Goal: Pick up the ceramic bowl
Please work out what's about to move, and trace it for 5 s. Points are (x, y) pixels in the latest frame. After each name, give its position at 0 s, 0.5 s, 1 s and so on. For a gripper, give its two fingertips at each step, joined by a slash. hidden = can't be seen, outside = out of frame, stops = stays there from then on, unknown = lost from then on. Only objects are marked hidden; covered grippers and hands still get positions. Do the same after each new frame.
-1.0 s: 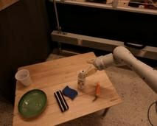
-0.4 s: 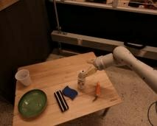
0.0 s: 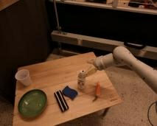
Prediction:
robot's right gripper: (83, 74)/(86, 62) (83, 74)/(86, 62) (83, 74)/(86, 62) (81, 76)/(83, 61) (76, 83)/(76, 63) (75, 83)/(76, 63) (63, 83)/(59, 64) (44, 85)/(37, 68) (39, 94)/(27, 78) (43, 96)/(32, 81) (44, 96)/(32, 81)

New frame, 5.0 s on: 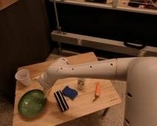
green ceramic bowl: (32, 103) (32, 103) (32, 103) (32, 103) (32, 103) (32, 103) (32, 104) (31, 104) (31, 104) (28, 104) (30, 104)
robot's right gripper: (44, 96)/(32, 81) (44, 94)/(25, 87) (46, 92)/(25, 90) (48, 92)/(28, 92) (51, 95)/(33, 98) (52, 99)/(35, 101) (48, 101)/(34, 103) (47, 100)/(34, 103) (48, 102)/(35, 104) (44, 104)/(39, 105) (46, 104)/(42, 105)

